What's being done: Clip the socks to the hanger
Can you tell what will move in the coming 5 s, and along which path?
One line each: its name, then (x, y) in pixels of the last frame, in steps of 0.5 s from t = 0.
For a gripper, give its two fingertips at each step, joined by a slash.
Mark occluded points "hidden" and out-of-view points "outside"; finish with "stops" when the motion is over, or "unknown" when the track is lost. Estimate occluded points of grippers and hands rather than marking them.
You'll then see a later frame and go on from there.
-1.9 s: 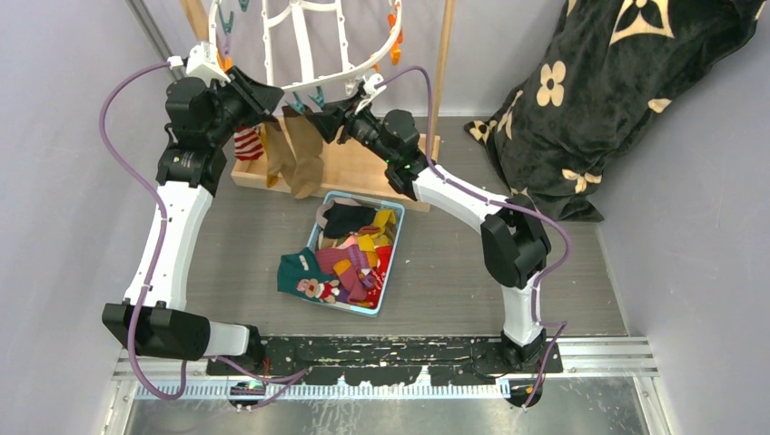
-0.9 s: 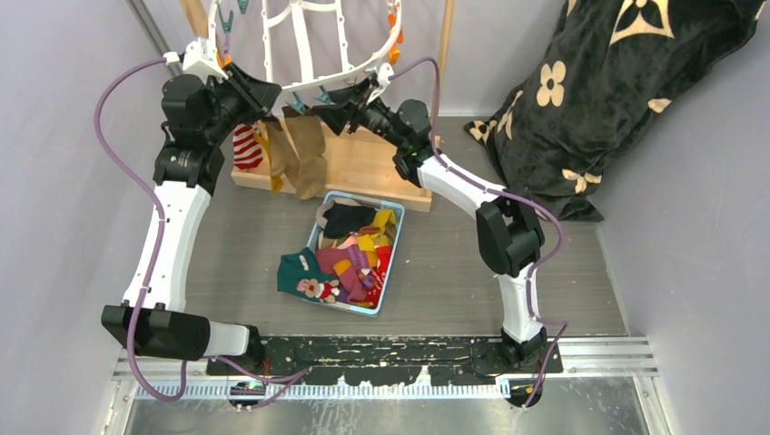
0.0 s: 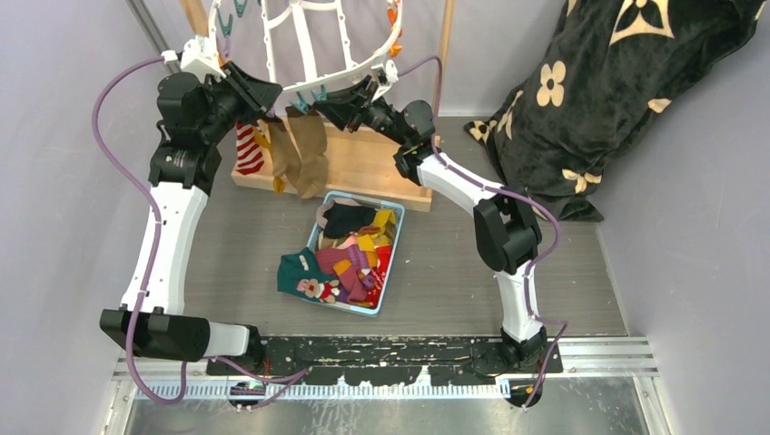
white round clip hanger: (304, 10) (307, 14) (307, 15) (305, 19) (298, 25) (296, 26) (296, 26) (297, 25) (298, 21) (299, 18) (300, 15)
robot's left gripper: (272, 89)/(279, 86) (269, 95)/(279, 88) (269, 97)/(276, 93) (260, 96)/(271, 90) (281, 93)/(286, 90) (266, 86)/(273, 82) (281, 84)/(285, 80) (292, 78)/(294, 76) stops
robot's right gripper: (313, 104)/(317, 98) (294, 114)/(301, 108) (277, 113)/(285, 106) (280, 107)/(287, 102) (282, 107)/(286, 104) (285, 103)/(288, 99) (287, 100)/(289, 96) (286, 97)/(288, 94) (284, 108)/(292, 99) (281, 142)/(301, 123) (289, 120)/(310, 102)

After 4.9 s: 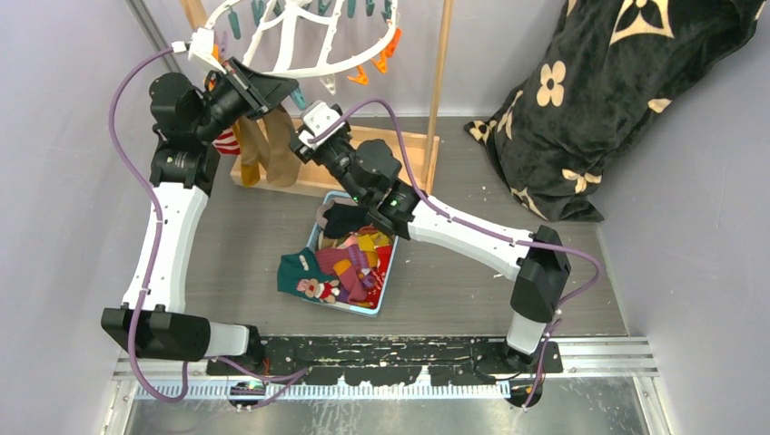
robot's left gripper: (292, 82)/(294, 81) (292, 85)/(295, 84) (291, 87)/(294, 86) (290, 86)/(293, 85) (288, 86)/(291, 85) (267, 86)/(290, 75) (282, 98)/(296, 89) (294, 98)/(308, 88) (300, 93)/(307, 88) stops
robot's right gripper: (289, 123)/(310, 105) (290, 107)/(307, 92) (296, 106)/(309, 95) (291, 105)/(303, 95) (289, 98)/(298, 91) (300, 96)/(306, 93) (298, 99)/(304, 96) (299, 100)/(305, 98) (297, 102)/(303, 99) (311, 141)/(343, 123) (354, 174)/(390, 158)

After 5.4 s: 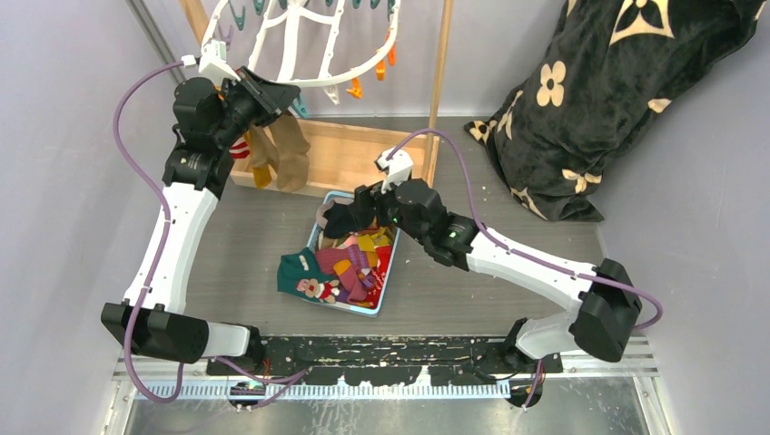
dark navy sock: (348, 220) (348, 220) (348, 220) (348, 220) (345, 219) (337, 238) (331, 254) (331, 255) (331, 255) (333, 254) (342, 224)
robot's right gripper: (350, 205)/(380, 191) (329, 239)/(354, 221) (324, 224)/(349, 207) (336, 217)/(346, 212) (345, 204)/(345, 204) (334, 229)/(337, 227) (334, 265)/(358, 245) (344, 248)/(362, 242) (343, 249)/(354, 248) (349, 242)/(349, 242) (339, 204)/(339, 204)

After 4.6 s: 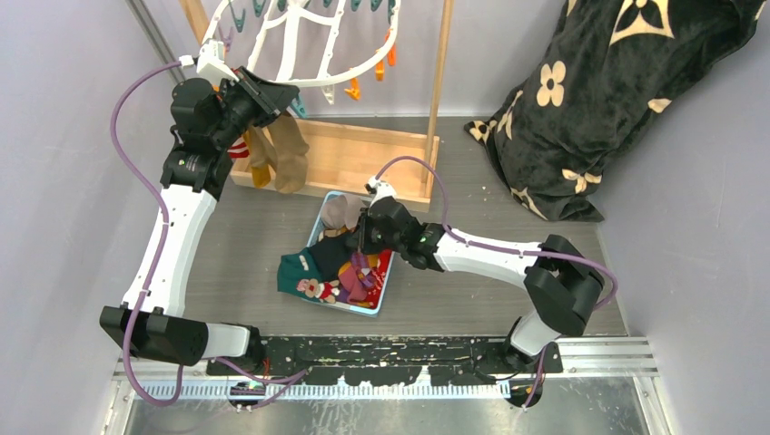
dark navy sock: (333, 254) (344, 218) (367, 209) (371, 222) (346, 280) stops
robot's right gripper: (349, 242)/(349, 242) (340, 194)/(340, 194) (362, 183)/(362, 183) (347, 207)/(347, 207) (329, 278)/(354, 254) (381, 259)/(402, 261) (373, 256)/(387, 262) (380, 252)/(395, 260) (379, 259)/(392, 265) (374, 259)/(386, 265) (372, 250)/(381, 253)

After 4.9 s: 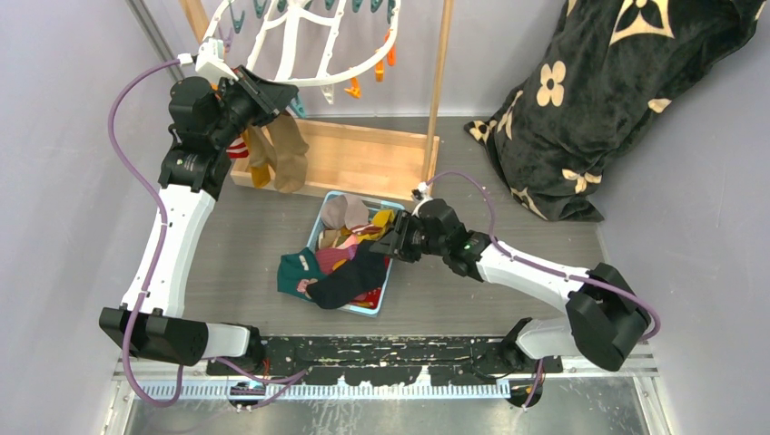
dark navy sock: (350, 276) (350, 276) (350, 276) (350, 276) (352, 239) (351, 187) (338, 168) (329, 159) (324, 155) (326, 148) (327, 146)
robot's right gripper: (372, 249)/(381, 252) (374, 251)/(382, 254) (375, 243)/(384, 247) (374, 244)/(374, 244) (363, 208)/(363, 208) (343, 148)/(344, 148) (334, 137)/(334, 137) (318, 122)/(318, 122) (318, 121)/(318, 121) (323, 116)/(323, 116) (324, 111)/(324, 111)

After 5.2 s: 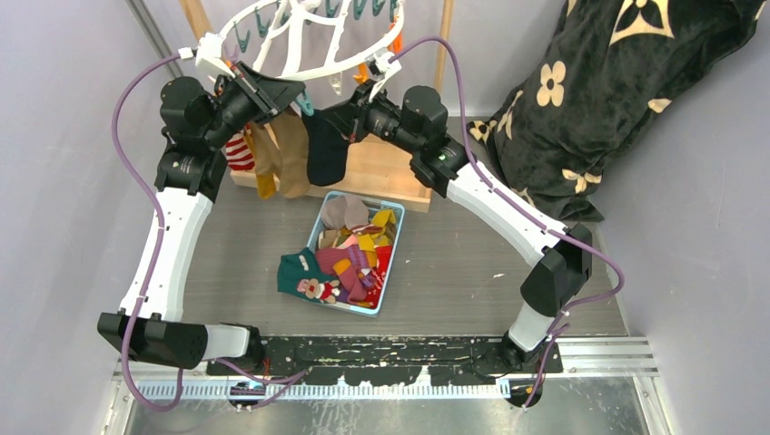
white round clip hanger: (309, 22) (312, 22) (313, 22) (314, 22) (324, 22) (326, 23) (322, 23) (318, 24) (315, 23) stops
dark navy sock: (326, 147) (328, 143) (327, 137) (332, 151) (336, 151) (338, 143) (345, 184) (349, 229) (351, 239) stops
robot's right gripper: (324, 111)/(324, 111) (326, 106)/(326, 106) (325, 100)/(325, 100) (327, 118)/(327, 118) (332, 115)/(332, 115) (332, 100)/(332, 100) (334, 167)/(334, 167) (332, 220)/(335, 217) (317, 166)/(343, 148) (305, 123)/(328, 109) (284, 128)/(305, 113)

